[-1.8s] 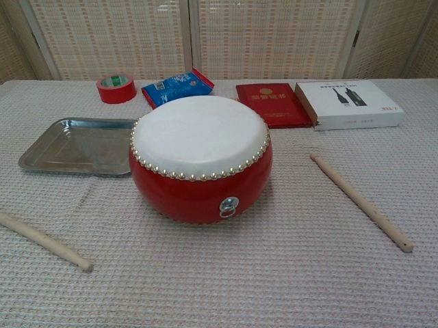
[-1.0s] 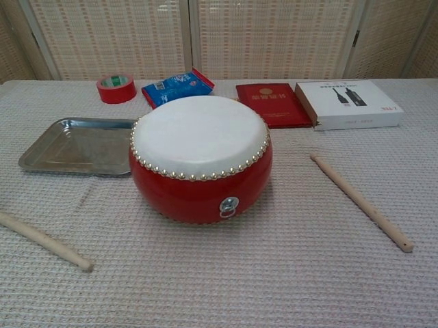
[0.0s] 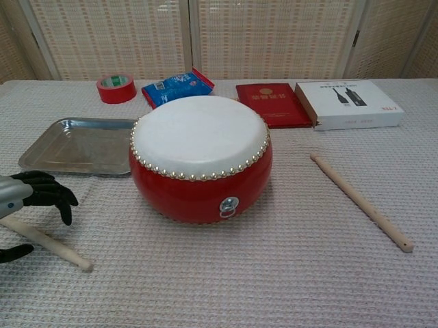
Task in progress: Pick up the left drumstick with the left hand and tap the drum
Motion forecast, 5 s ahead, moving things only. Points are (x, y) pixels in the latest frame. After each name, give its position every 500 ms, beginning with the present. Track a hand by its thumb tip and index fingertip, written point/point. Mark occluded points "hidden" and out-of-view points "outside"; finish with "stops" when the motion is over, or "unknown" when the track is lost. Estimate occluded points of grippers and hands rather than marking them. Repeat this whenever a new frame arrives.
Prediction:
wooden drumstick: (36, 236) (36, 236) (36, 236) (39, 235) (41, 207) (43, 180) (42, 169) (35, 189) (31, 200) (33, 203) (35, 203)
left robot hand: (33, 247)/(68, 224) (48, 257)/(72, 241) (53, 256)/(70, 245) (55, 252)/(66, 246) (50, 217)/(56, 202) (40, 179)/(44, 159) (18, 146)/(29, 134) (27, 154)/(37, 143) (35, 160)/(45, 143) (47, 176)/(56, 154) (53, 187)/(68, 159)

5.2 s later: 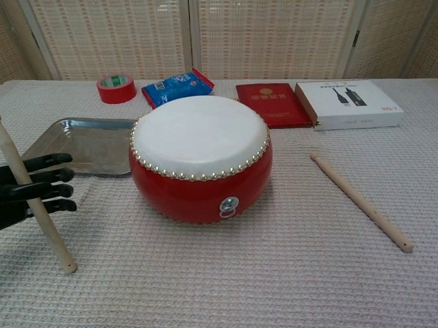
wooden drumstick: (36, 204) (36, 206) (28, 216) (27, 226) (41, 212) (56, 196) (48, 130) (101, 110) (128, 103) (130, 105) (131, 84)
left robot hand: (53, 189)/(72, 158) (59, 206)/(58, 173) (68, 233)/(37, 209) (84, 265)/(42, 243) (91, 261)/(39, 247) (86, 234)/(33, 229) (72, 165)/(24, 155) (98, 128)/(76, 112) (112, 113)/(105, 95) (114, 115)/(107, 97) (117, 101)/(104, 82)

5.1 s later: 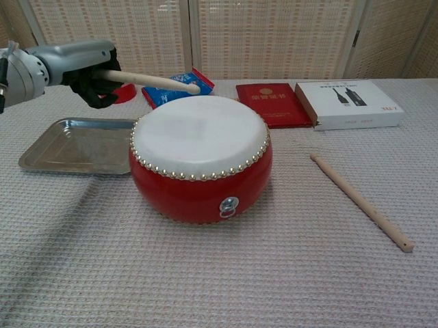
wooden drumstick: (131, 78) (128, 68) (128, 97) (132, 81) (137, 90) (139, 96) (135, 79) (129, 83) (98, 75) (103, 107) (111, 121)
left robot hand: (117, 97)/(103, 77) (116, 89)/(100, 71) (113, 107)/(105, 91) (118, 99)/(104, 81) (122, 107)/(110, 89) (121, 110)/(112, 93) (119, 100)/(105, 82) (112, 101)/(101, 84) (85, 92)/(75, 77) (88, 120)/(85, 106) (97, 127)/(107, 111)

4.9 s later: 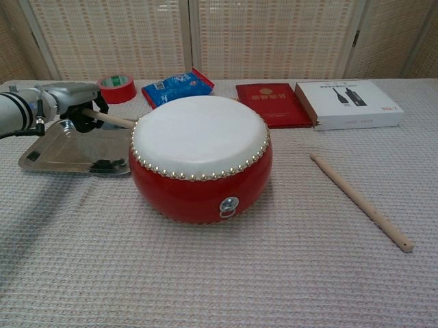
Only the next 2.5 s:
wooden drumstick: (111, 120) (114, 129) (114, 126) (115, 128) (116, 145) (114, 146)
left robot hand: (96, 126)/(105, 112) (99, 137)/(122, 103) (97, 145)/(121, 106) (87, 131)/(106, 86) (51, 106)/(65, 52) outside

